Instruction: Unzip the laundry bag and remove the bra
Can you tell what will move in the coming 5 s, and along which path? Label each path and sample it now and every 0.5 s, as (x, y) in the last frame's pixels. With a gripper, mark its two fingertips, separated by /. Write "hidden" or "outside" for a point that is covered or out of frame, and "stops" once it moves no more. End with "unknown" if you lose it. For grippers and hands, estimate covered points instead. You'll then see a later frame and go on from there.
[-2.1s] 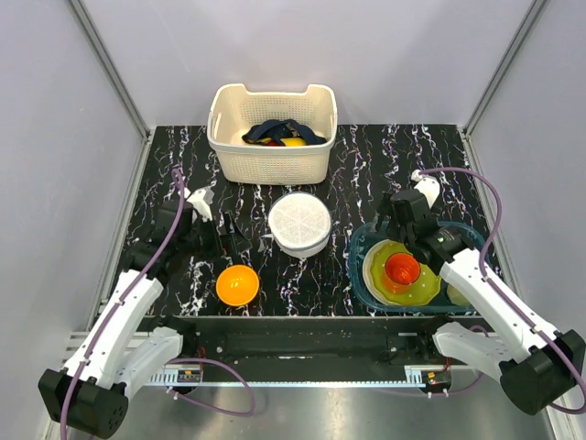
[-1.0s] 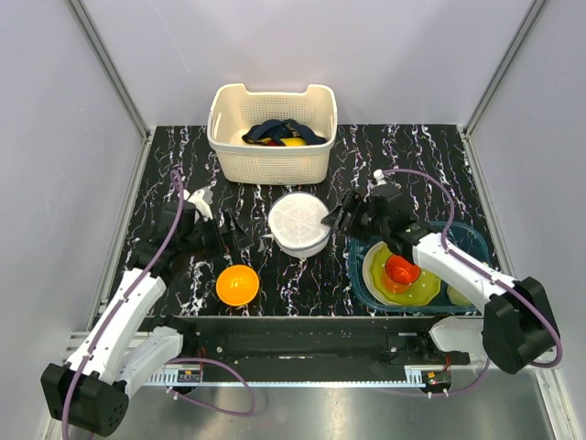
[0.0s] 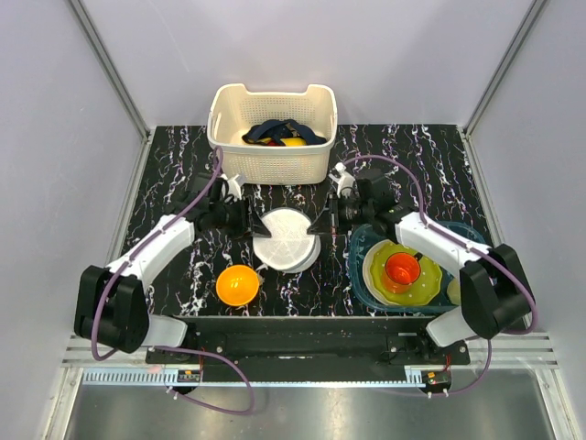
white mesh laundry bag: (287, 239) (266, 237) (266, 237) (266, 237) (266, 237) (267, 238) (274, 238) (279, 237) (278, 237) (278, 236) (283, 234)
robot's left gripper: (263, 236)/(270, 234) (254, 233)/(254, 233) (254, 233)/(254, 233) (254, 233)/(254, 233) (254, 233)/(254, 233) (252, 233)/(252, 233) (261, 215)/(268, 212) (240, 232)/(262, 219) (260, 248)/(266, 240) (263, 232)/(263, 232) (263, 220)/(271, 215)
robot's right gripper: (309, 232)/(310, 232) (313, 214)/(334, 212) (271, 276)/(289, 271) (263, 264)/(276, 261) (269, 258)/(270, 258) (288, 267)/(288, 267) (287, 261)/(287, 261) (276, 268)/(276, 268) (276, 269)/(276, 269) (294, 272)/(294, 272) (299, 264)/(299, 264)

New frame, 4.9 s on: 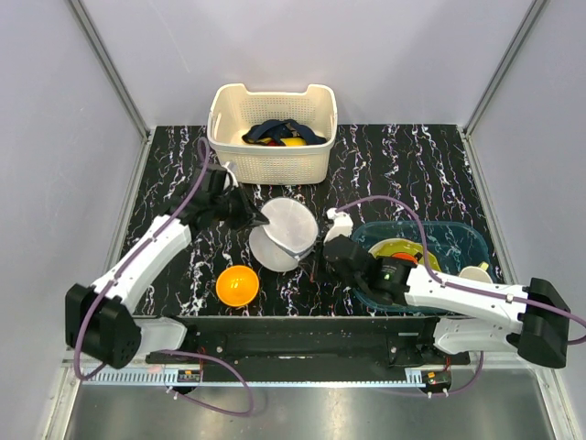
white mesh laundry bag: (284, 234) (278, 236) (277, 236) (275, 228) (275, 222) (275, 224) (276, 225) (276, 225) (276, 225) (276, 224) (280, 223)
robot's left gripper: (266, 220)/(266, 220) (250, 235)/(269, 221) (261, 262)/(275, 246) (267, 235)/(267, 235) (268, 222)/(268, 222) (268, 226)/(268, 226) stops
robot's right gripper: (301, 264)/(301, 264) (289, 269)/(289, 269) (284, 271)/(284, 271) (301, 267)/(301, 267) (293, 271)/(308, 269) (276, 257)/(294, 257) (268, 254)/(286, 254) (267, 255)/(287, 255) (275, 251)/(288, 250) (279, 250)/(287, 249) (288, 253)/(288, 253)

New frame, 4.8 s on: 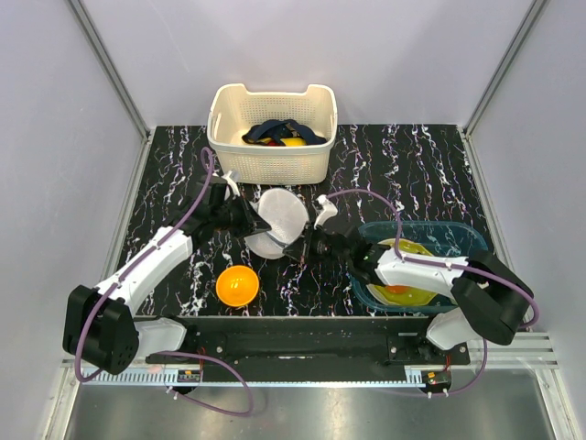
white mesh laundry bag: (277, 224) (286, 223) (293, 217) (283, 220) stops
robot's left gripper: (269, 227)/(269, 227) (271, 231)/(271, 231) (269, 223)/(287, 215) (256, 246)/(277, 232) (266, 247)/(279, 229) (281, 226)/(281, 226) (281, 228)/(281, 228) (280, 229)/(280, 229) (280, 229)/(280, 229) (277, 223)/(277, 223) (278, 225)/(278, 225)
robot's right gripper: (286, 251)/(286, 251) (299, 260)/(299, 260) (301, 265)/(301, 265) (302, 265)/(310, 265) (303, 261)/(316, 260) (290, 251)/(306, 251) (274, 246)/(290, 247) (271, 244)/(283, 244) (280, 245)/(280, 245) (298, 261)/(298, 261) (279, 249)/(291, 249)

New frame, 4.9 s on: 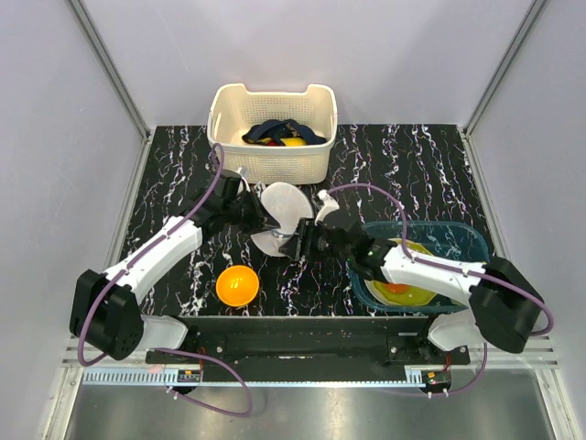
white mesh laundry bag: (282, 219) (282, 220) (281, 220) (281, 221) (281, 221) (281, 221) (283, 223) (287, 226) (293, 231) (299, 236) (301, 236)
robot's left gripper: (278, 225)/(278, 225) (278, 224)/(278, 224) (278, 225)/(278, 225) (277, 227)/(277, 227) (278, 227)/(278, 227) (278, 227)/(278, 227) (278, 227)/(278, 227) (277, 231)/(277, 231) (273, 223)/(292, 215) (259, 247)/(281, 233) (271, 253)/(286, 235)
robot's right gripper: (280, 250)/(292, 249) (267, 239)/(279, 240) (269, 240)/(279, 240) (285, 240)/(297, 241) (269, 251)/(281, 249) (266, 246)/(276, 245) (274, 245)/(275, 245) (290, 256)/(290, 256) (298, 258)/(298, 258) (291, 256)/(291, 256) (288, 254)/(288, 254)

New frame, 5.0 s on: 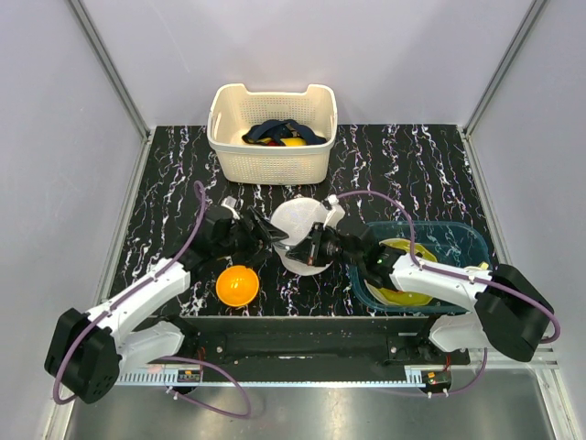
robot's left gripper: (272, 252)/(286, 235) (282, 234)/(282, 234) (277, 230)/(277, 230) stops
robot's right gripper: (288, 254)/(288, 254) (293, 258)/(293, 258) (301, 263)/(301, 263) (283, 260)/(291, 263) (300, 258)/(300, 258) (292, 256)/(292, 256) (283, 248)/(283, 248) (283, 247)/(291, 255) (292, 259)/(307, 264) (286, 249)/(301, 254) (289, 251)/(299, 254)

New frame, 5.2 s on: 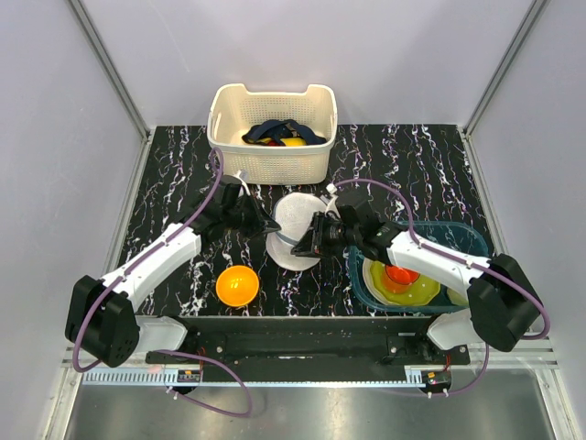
robot's left gripper: (279, 227)/(279, 227) (275, 227)/(275, 227) (274, 227)/(274, 227) (274, 227)/(274, 227) (274, 227)/(274, 227) (275, 227)/(275, 227) (275, 227)/(275, 227) (273, 227)/(273, 227) (278, 216)/(278, 216) (264, 226)/(287, 213) (286, 253)/(306, 238)
robot's right gripper: (293, 252)/(296, 252) (305, 265)/(305, 265) (301, 261)/(314, 263) (288, 251)/(300, 254) (285, 247)/(297, 251) (284, 245)/(297, 249) (291, 249)/(296, 250) (303, 251)/(303, 251) (309, 259)/(309, 259) (303, 259)/(303, 259) (302, 260)/(302, 260)

